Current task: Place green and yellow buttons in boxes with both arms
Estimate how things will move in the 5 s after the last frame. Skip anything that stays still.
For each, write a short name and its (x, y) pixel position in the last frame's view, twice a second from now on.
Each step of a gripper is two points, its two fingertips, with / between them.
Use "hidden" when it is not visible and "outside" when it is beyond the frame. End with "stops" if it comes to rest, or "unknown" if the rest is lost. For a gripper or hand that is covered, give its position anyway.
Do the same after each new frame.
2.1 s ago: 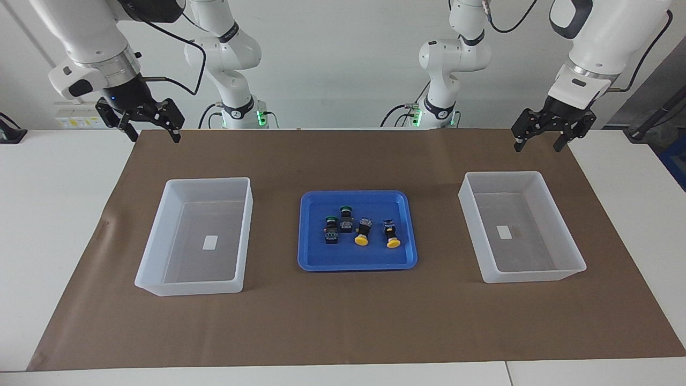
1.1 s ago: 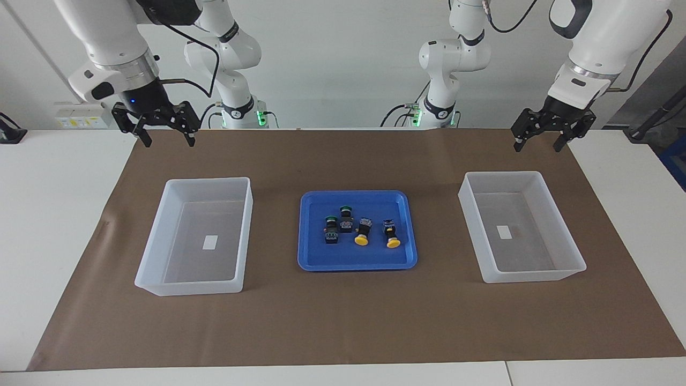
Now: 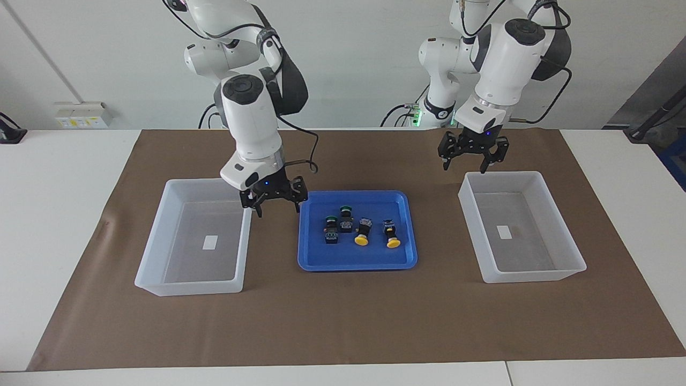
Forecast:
green push button: (331, 229) (331, 229) (331, 229) (331, 229) (331, 229) (331, 229) (316, 227) (280, 225) (199, 240) (186, 251) (197, 253)
yellow push button: (391, 234) (391, 234) (391, 234) (392, 234) (399, 233) (451, 234) (513, 242) (513, 251) (512, 261) stops
robot's left gripper: (444, 172)/(477, 174) (407, 203)/(438, 204) (386, 217)/(414, 217) (382, 229)/(396, 228) (395, 226)/(404, 225) (466, 223)/(477, 222) (515, 240)/(526, 240) (503, 246)/(513, 246) (502, 255)/(513, 255) (507, 252)/(535, 252) (499, 222)/(532, 222)
robot's right gripper: (266, 220)/(300, 215) (307, 238)/(338, 232) (313, 241)/(342, 235) (315, 243)/(341, 238) (317, 243)/(337, 239) (319, 237)/(338, 233) (320, 235)/(332, 233) (258, 230)/(273, 229) (194, 242)/(209, 240) (182, 257)/(197, 256) (190, 259)/(205, 258)

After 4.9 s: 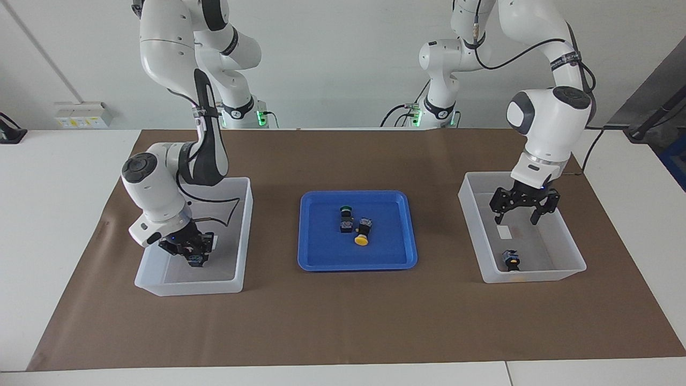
yellow push button: (363, 232) (363, 232) (363, 232) (363, 232) (363, 232) (363, 232) (363, 232) (393, 231) (490, 224) (521, 230) (533, 252)
robot's left gripper: (504, 225)/(537, 225) (446, 216)/(480, 219) (396, 211)/(429, 220) (363, 211)/(392, 220) (353, 219)/(380, 227) (356, 222)/(376, 228) (362, 226)/(374, 230) (397, 216)/(410, 219) (488, 216)/(501, 215) (523, 224)/(536, 222) (521, 245)/(533, 243)
robot's right gripper: (190, 259)/(204, 258) (177, 253)/(210, 251) (168, 230)/(203, 228) (199, 208)/(233, 208) (230, 202)/(264, 201) (246, 198)/(279, 197) (251, 198)/(284, 196) (290, 203)/(321, 204) (323, 219)/(352, 220) (327, 219)/(354, 220) (335, 220)/(348, 221)

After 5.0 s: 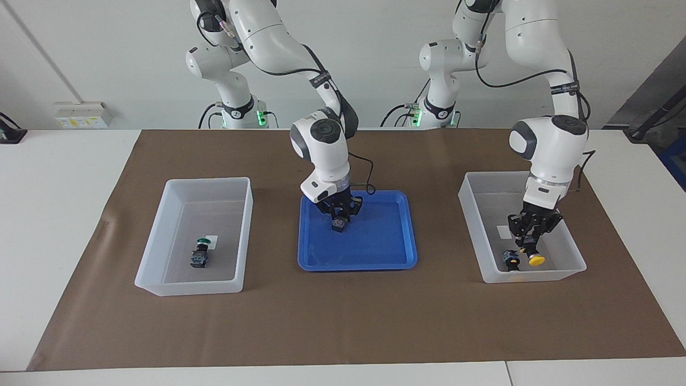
green push button: (340, 219) (338, 216) (233, 214) (204, 219) (214, 223) stops
robot's left gripper: (521, 245)/(533, 243) (523, 255)/(535, 253) (522, 258)/(540, 256) (519, 258)/(549, 255) (504, 217)/(537, 217) (495, 177)/(530, 178) (507, 171)/(546, 174) (500, 153)/(536, 155) (506, 148)/(543, 150) (511, 144)/(548, 145) (515, 144)/(552, 145)
robot's right gripper: (335, 220)/(348, 221) (310, 208)/(325, 209) (215, 216)/(231, 215) (201, 219)/(216, 217) (209, 224)/(223, 222) (199, 225)/(228, 221) (183, 211)/(216, 211) (154, 165)/(192, 167) (140, 132)/(179, 134) (128, 124)/(169, 126) (136, 126)/(177, 127)

